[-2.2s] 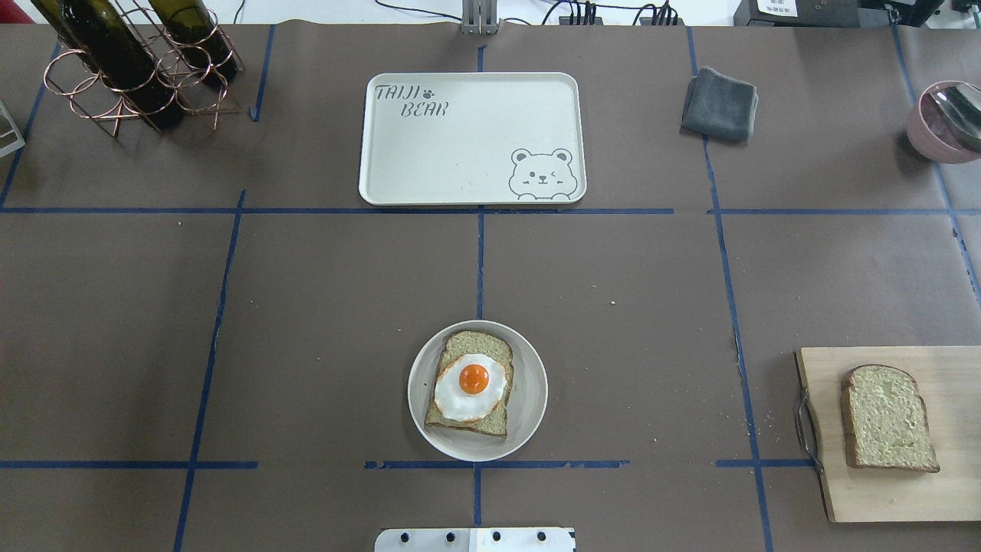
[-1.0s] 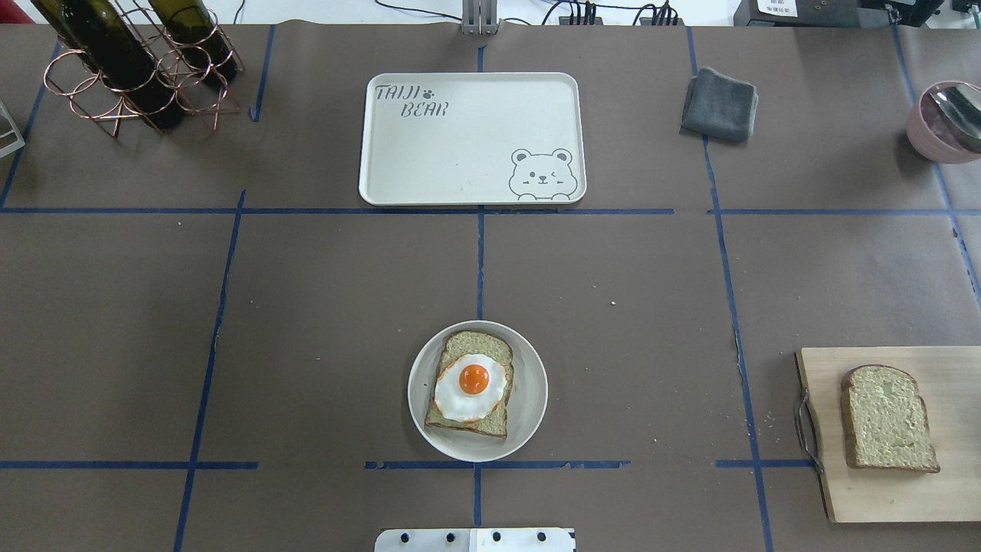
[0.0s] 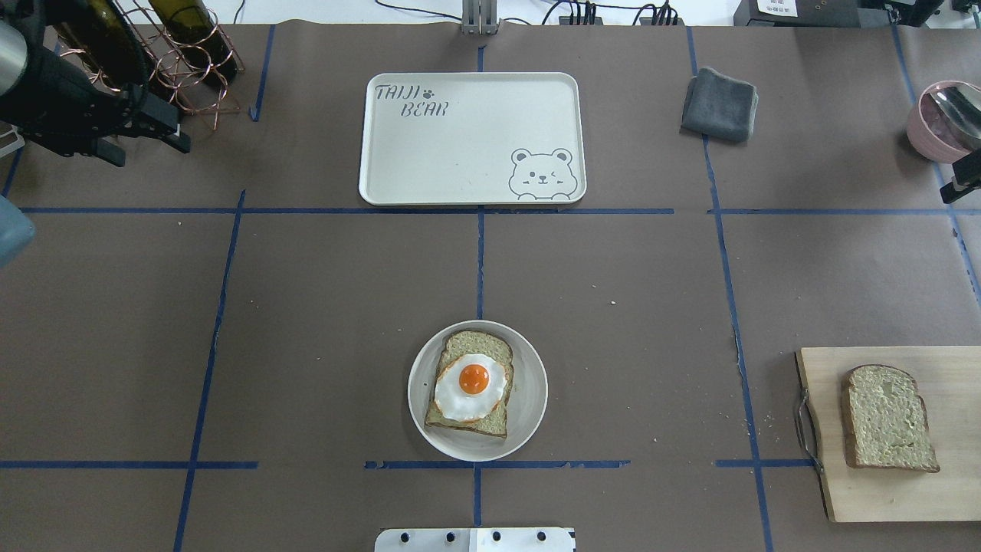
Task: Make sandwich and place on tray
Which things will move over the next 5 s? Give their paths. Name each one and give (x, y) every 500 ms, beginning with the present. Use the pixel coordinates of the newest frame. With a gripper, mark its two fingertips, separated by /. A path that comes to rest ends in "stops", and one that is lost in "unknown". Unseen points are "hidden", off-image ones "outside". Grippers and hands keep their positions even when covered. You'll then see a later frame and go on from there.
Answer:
plain bread slice: (889, 419) (889, 419) (889, 419) (889, 419) (889, 419) (891, 419) (897, 420) (896, 420) (867, 414) (800, 378) (651, 300)
robot's left gripper: (123, 160)/(184, 148) (197, 183)/(257, 165) (228, 201)/(288, 182) (239, 207)/(298, 186) stops
robot's right gripper: (948, 198)/outside (918, 266)/(978, 270) (915, 344)/(973, 348) (912, 383)/(970, 386) (893, 405)/(951, 406) (898, 414)/(940, 415) (909, 417)/(928, 418) (911, 416)/(918, 416) (894, 401)/(900, 401) (828, 358)/(831, 358) (684, 286)/(687, 287)

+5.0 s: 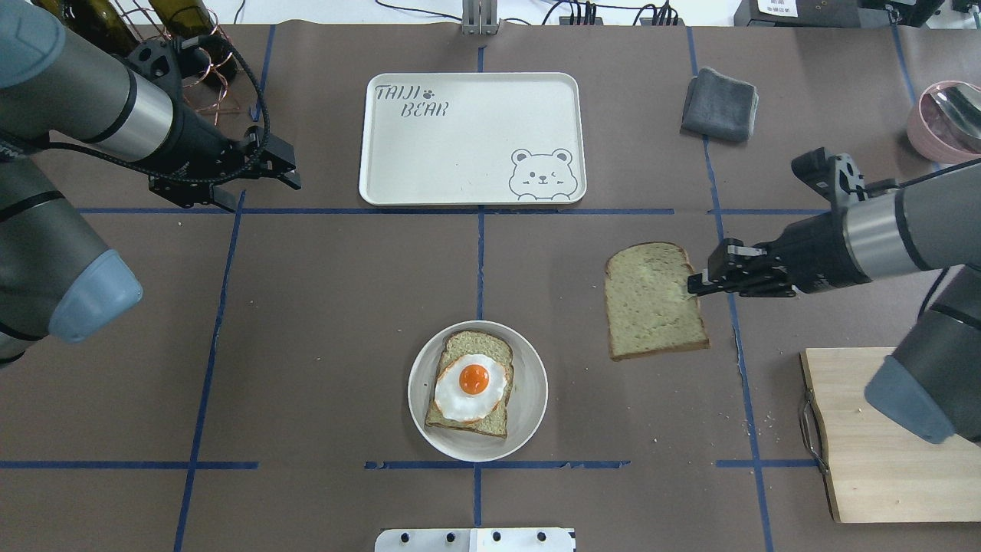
plain bread slice: (655, 301) (538, 328) (486, 370) (475, 382) stops
robot's left gripper: (236, 204)/(295, 184) (234, 207)/(293, 187) (233, 208)/(292, 189) (234, 208)/(292, 189) (242, 210)/(299, 191) (288, 249)/(345, 231) (345, 307)/(399, 292) (375, 354)/(420, 344) (394, 374)/(421, 369) (402, 382)/(423, 378) (411, 390)/(425, 388)
robot's right gripper: (690, 287)/(692, 289) (566, 311)/(569, 313) (515, 360)/(517, 361) (502, 373)/(505, 373) (498, 355)/(532, 364) (536, 298)/(588, 318) (590, 285)/(650, 297) (625, 271)/(689, 278) (643, 254)/(706, 261) stops

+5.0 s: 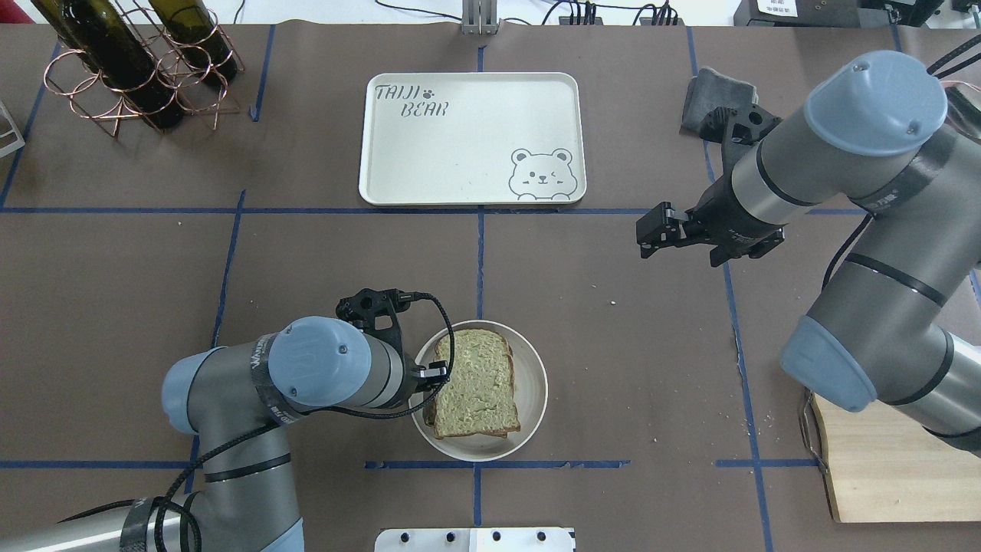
plain bread slice: (474, 385) (487, 377) (498, 362) (496, 310) (489, 227) (478, 159) (466, 110) (467, 110) (470, 114) stops
round white plate: (477, 389) (487, 383) (494, 372) (497, 322) (492, 240) (482, 173) (470, 124) stops
bread slice with fried egg: (471, 385) (481, 378) (489, 366) (491, 316) (488, 236) (480, 171) (469, 125) stops
robot's left gripper: (411, 390)/(425, 387) (419, 392)/(423, 391) (425, 377)/(429, 376) (428, 340)/(431, 339) (424, 267)/(427, 265) (437, 192)/(439, 190) (426, 162)/(428, 160) (432, 163)/(433, 161) (424, 172)/(437, 155) (369, 193)/(407, 156) (289, 210)/(340, 182)
robot's right gripper: (645, 253)/(708, 260) (644, 253)/(707, 260) (663, 238)/(728, 247) (723, 225)/(788, 226) (829, 222)/(895, 210) (880, 223)/(946, 209) (900, 225)/(964, 212) (901, 223)/(965, 211) (901, 223)/(965, 210) (909, 222)/(974, 209) (959, 226)/outside

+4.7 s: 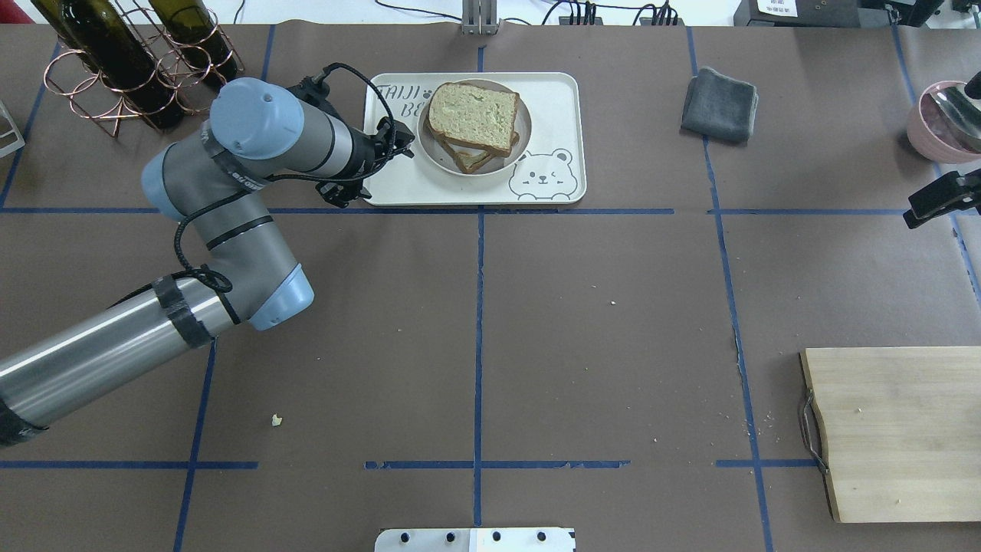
robot's left gripper: (340, 200)/(383, 166) (248, 215)/(304, 193) (100, 184)/(166, 183) outside outside outside outside stops
robot's right gripper: (922, 223)/outside outside outside outside outside outside outside outside outside stops

